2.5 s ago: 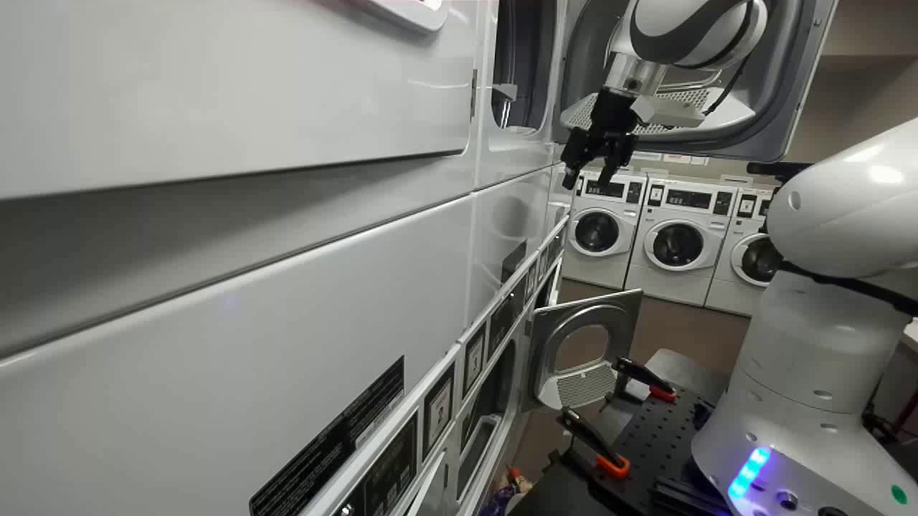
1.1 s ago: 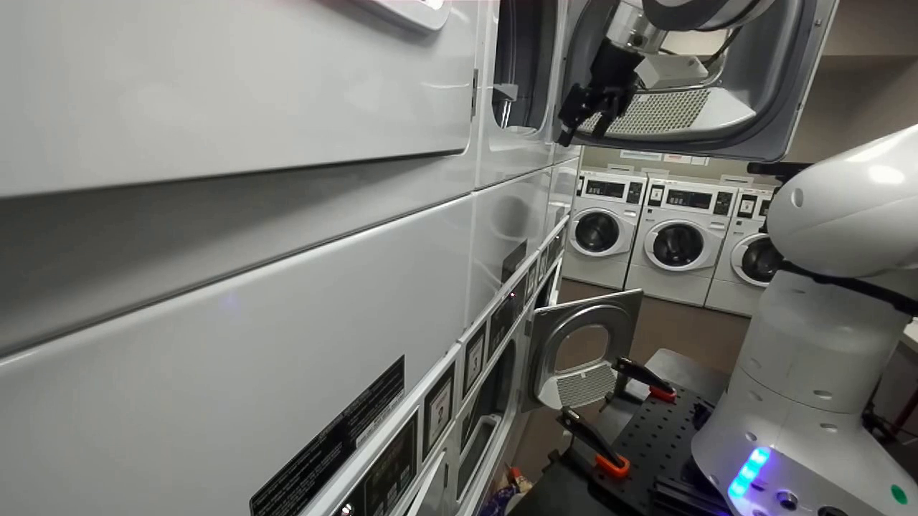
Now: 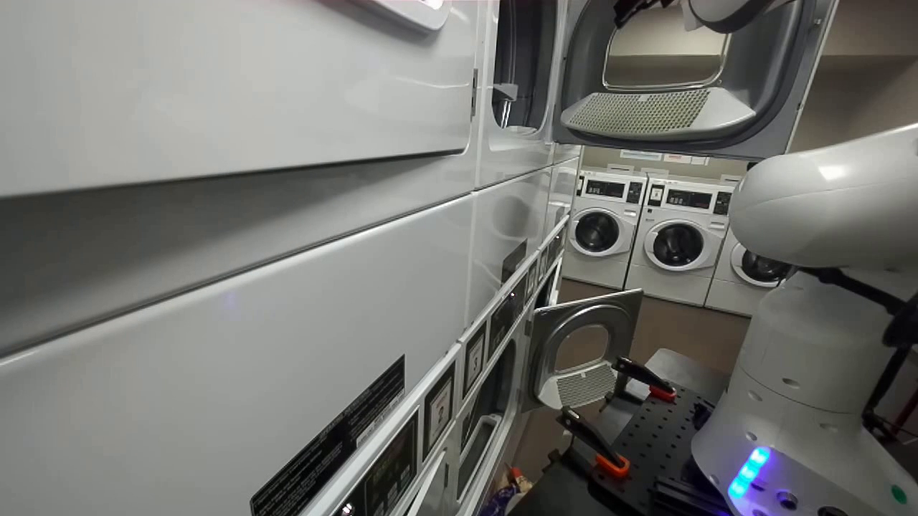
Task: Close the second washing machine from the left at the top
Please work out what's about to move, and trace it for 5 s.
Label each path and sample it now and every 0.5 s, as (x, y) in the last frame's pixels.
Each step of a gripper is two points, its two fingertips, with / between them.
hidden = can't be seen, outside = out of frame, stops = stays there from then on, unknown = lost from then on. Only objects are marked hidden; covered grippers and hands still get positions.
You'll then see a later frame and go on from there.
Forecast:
white washing machine door: (688, 66) (688, 66) (688, 66) (688, 66) (688, 66) (688, 66) (688, 66) (688, 66) (684, 66) (673, 66) (663, 66)

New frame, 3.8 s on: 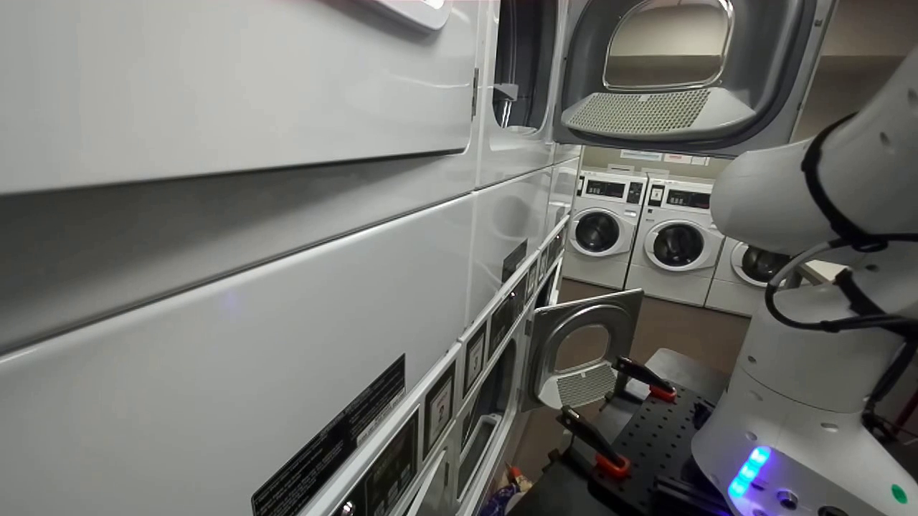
white washing machine door: (688, 66) (678, 66) (667, 66) (655, 66) (632, 66) (610, 66) (581, 66) (555, 66) (538, 65) (531, 64) (529, 64)
black robot gripper: outside outside outside (775, 9)/(831, 14) (721, 22)/(767, 27) (677, 18)/(712, 24) (628, 17)/(663, 21) (590, 17)/(624, 26) (558, 16)/(591, 27) (541, 19)/(574, 29) (536, 20)/(569, 31)

